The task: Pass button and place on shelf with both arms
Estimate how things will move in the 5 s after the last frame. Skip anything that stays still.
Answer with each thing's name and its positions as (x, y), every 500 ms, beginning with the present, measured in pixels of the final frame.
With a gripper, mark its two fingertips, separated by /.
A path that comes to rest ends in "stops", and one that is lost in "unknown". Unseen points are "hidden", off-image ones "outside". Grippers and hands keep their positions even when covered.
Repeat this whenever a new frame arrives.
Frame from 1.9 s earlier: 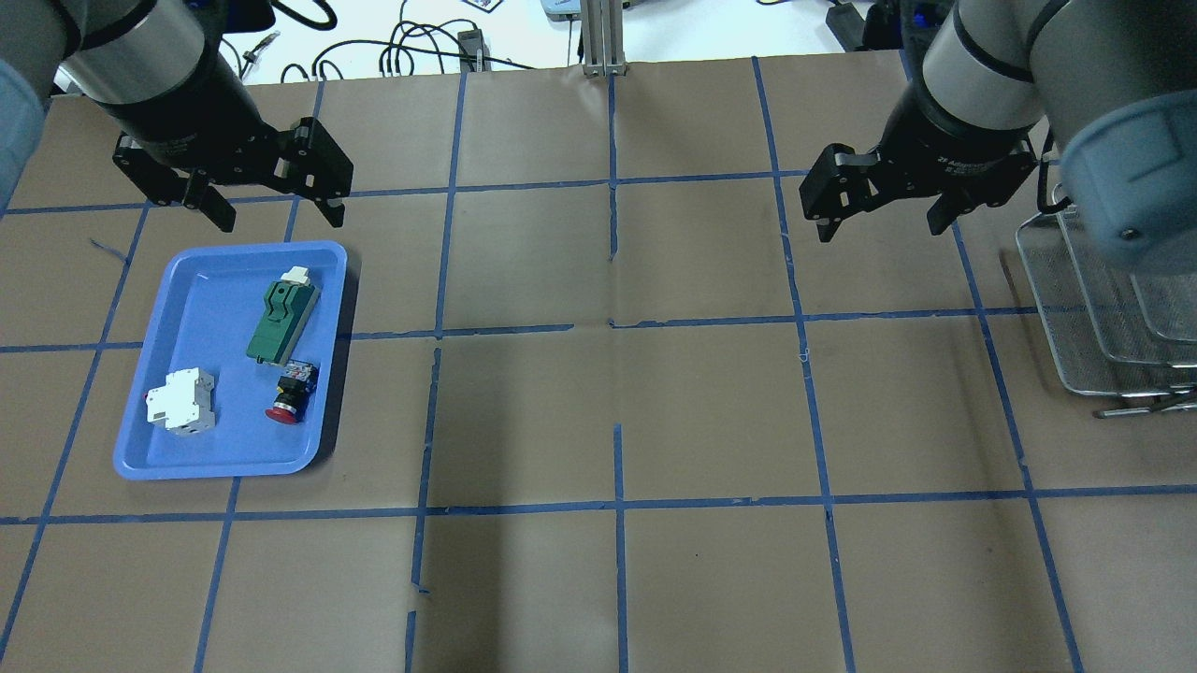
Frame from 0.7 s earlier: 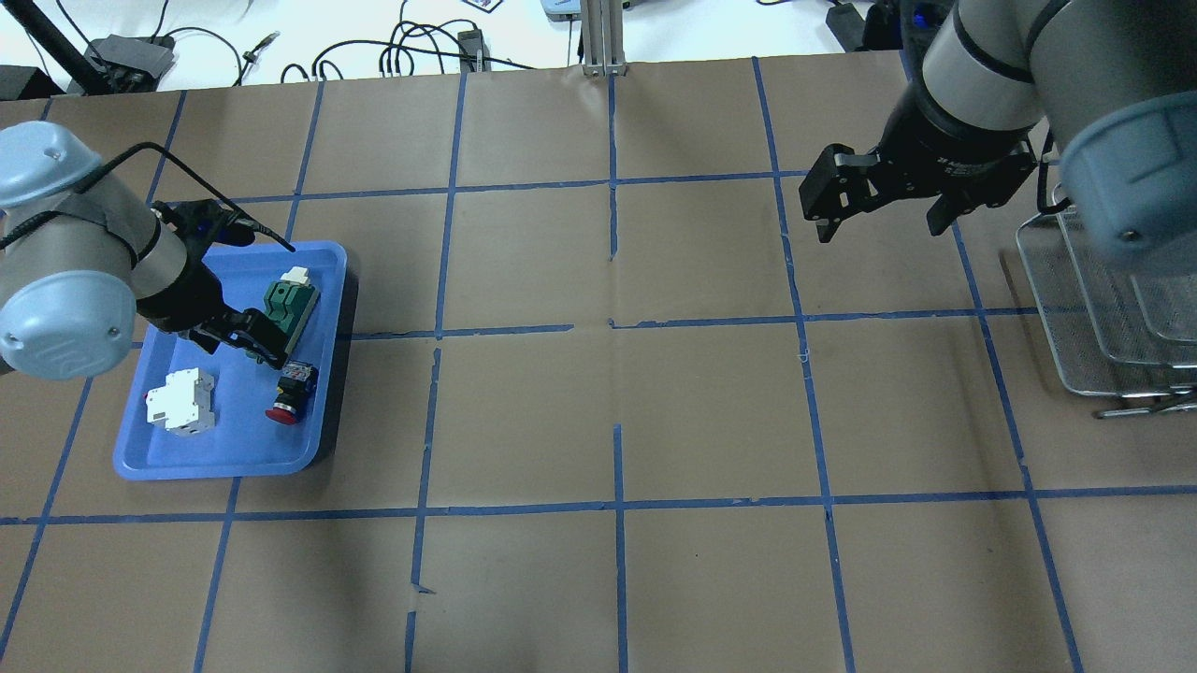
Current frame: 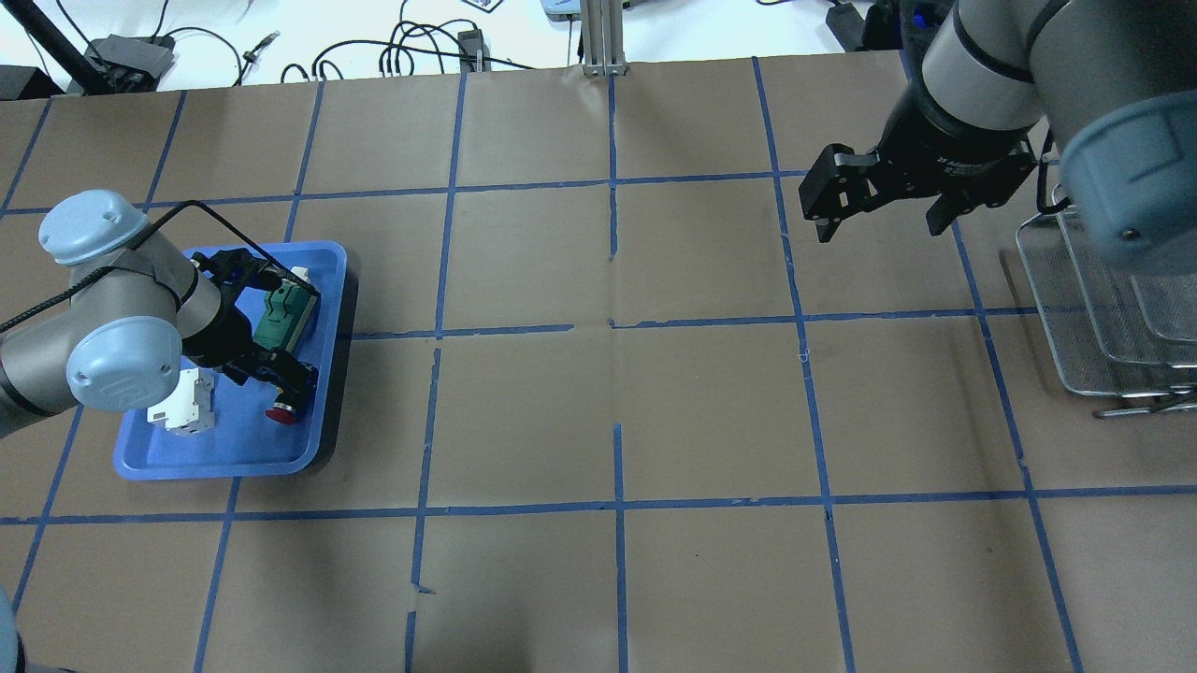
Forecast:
red-capped push button: (290, 393) (290, 393) (290, 393) (290, 393) (284, 383) (291, 342) (400, 312) (531, 304) (625, 302) (633, 299) (641, 302)
robot's left gripper: (248, 380)/(303, 394) (249, 385)/(303, 399) (256, 392)/(302, 404) (268, 402)/(302, 411) (276, 403)/(295, 408) (273, 363)/(293, 369) (372, 314)/(390, 329) (521, 325)/(530, 351) (614, 312)/(623, 339) (603, 300)/(609, 330) (596, 296)/(601, 325)
robot's right gripper: (826, 233)/(927, 228) (826, 232)/(927, 227) (826, 232)/(927, 227) (827, 231)/(928, 226) (827, 230)/(928, 224) (831, 227)/(932, 222) (832, 226)/(934, 221) (835, 225)/(937, 221) (862, 216)/(962, 209) (899, 216)/(984, 225) (901, 245)/(940, 292)

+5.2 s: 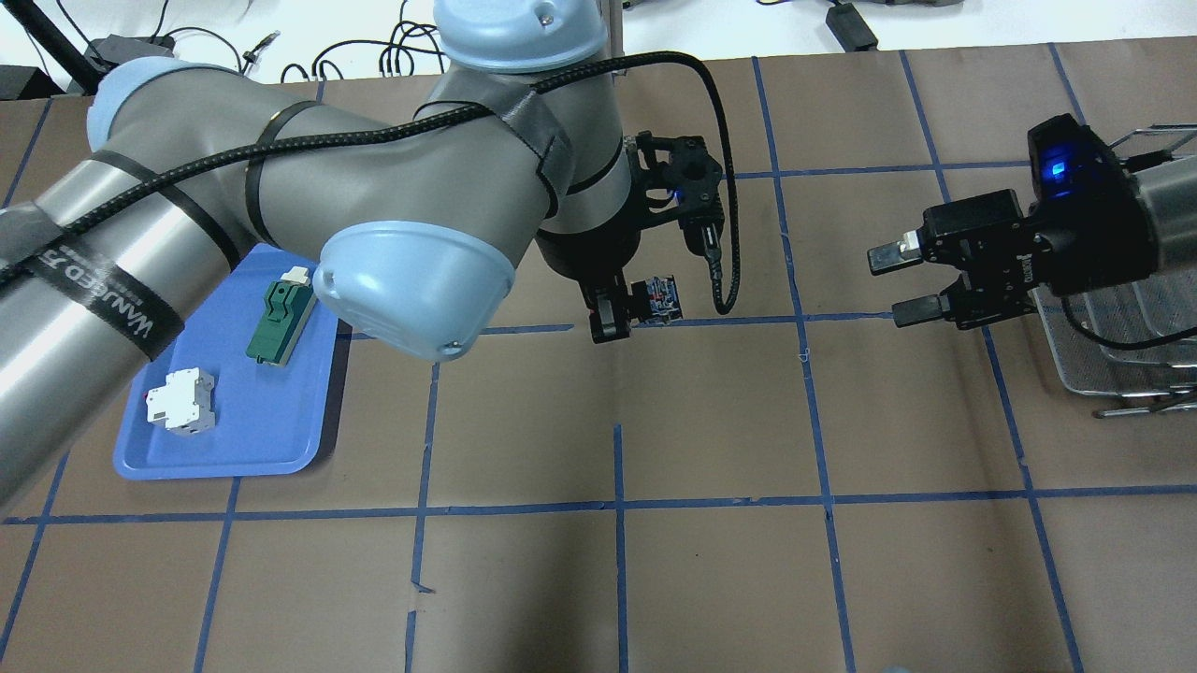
red-capped push button: (645, 303) (655, 303) (664, 303) (664, 303) (664, 303) (664, 303) (664, 302) (666, 301) (686, 297) (795, 285) (953, 252)
robot's left gripper: (612, 304)/(617, 333) (631, 306)/(637, 335) (632, 305)/(638, 334) (631, 305)/(637, 334) (632, 304)/(638, 333) (632, 304)/(638, 333) (631, 304)/(637, 333) (628, 295)/(642, 342) (613, 269)/(640, 350) (521, 245)/(556, 321) (340, 232)/(399, 284)
robot's right gripper: (870, 262)/(895, 313) (798, 288)/(813, 334) (748, 279)/(763, 321) (716, 274)/(733, 309) (691, 276)/(708, 310) (688, 277)/(703, 306) (680, 294)/(687, 305) (681, 290)/(688, 301) (705, 283)/(714, 292) (805, 267)/(823, 273) (966, 231)/(990, 234)

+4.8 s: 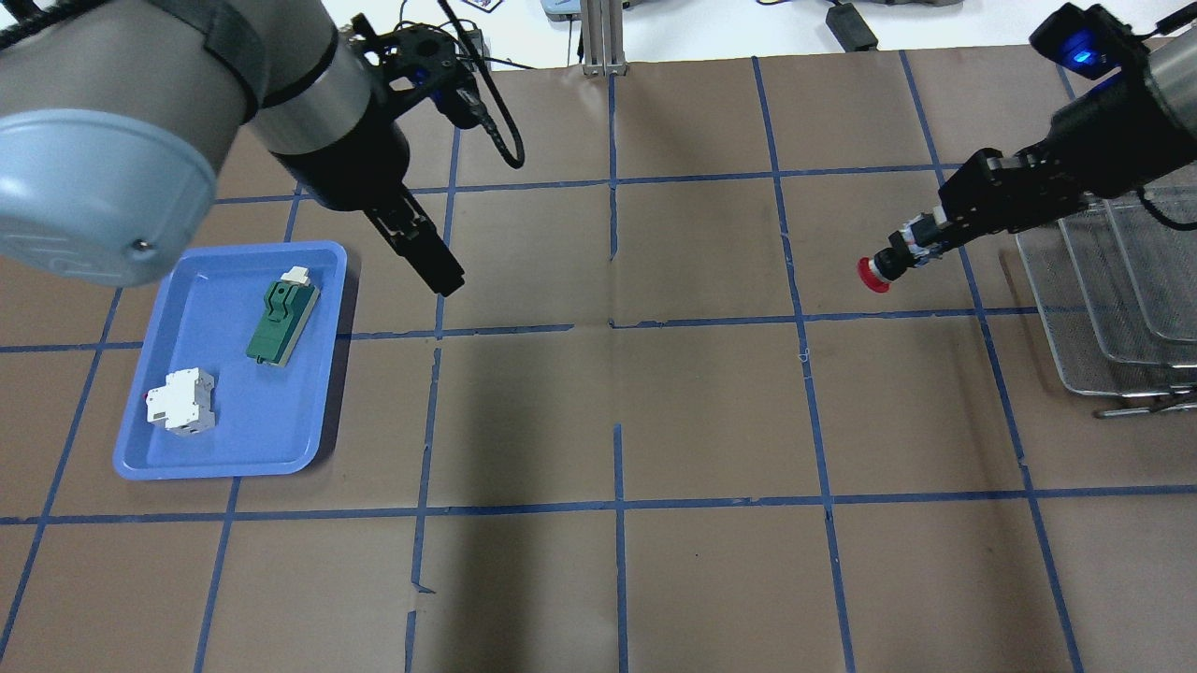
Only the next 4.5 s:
red-capped push button: (894, 258) (1065, 241) (1156, 228) hidden hidden hidden hidden hidden hidden hidden
robot's left gripper: (407, 226)/(456, 289) (227, 249)/(304, 282) (250, 270)/(344, 282) (265, 247)/(361, 253) (256, 254)/(353, 259) stops
robot's right gripper: (904, 241)/(926, 246) (1083, 219)/(1114, 219) outside outside outside outside (1119, 171)/(1195, 159) (941, 152)/(1025, 152) (850, 178)/(936, 177) (827, 178)/(934, 176)

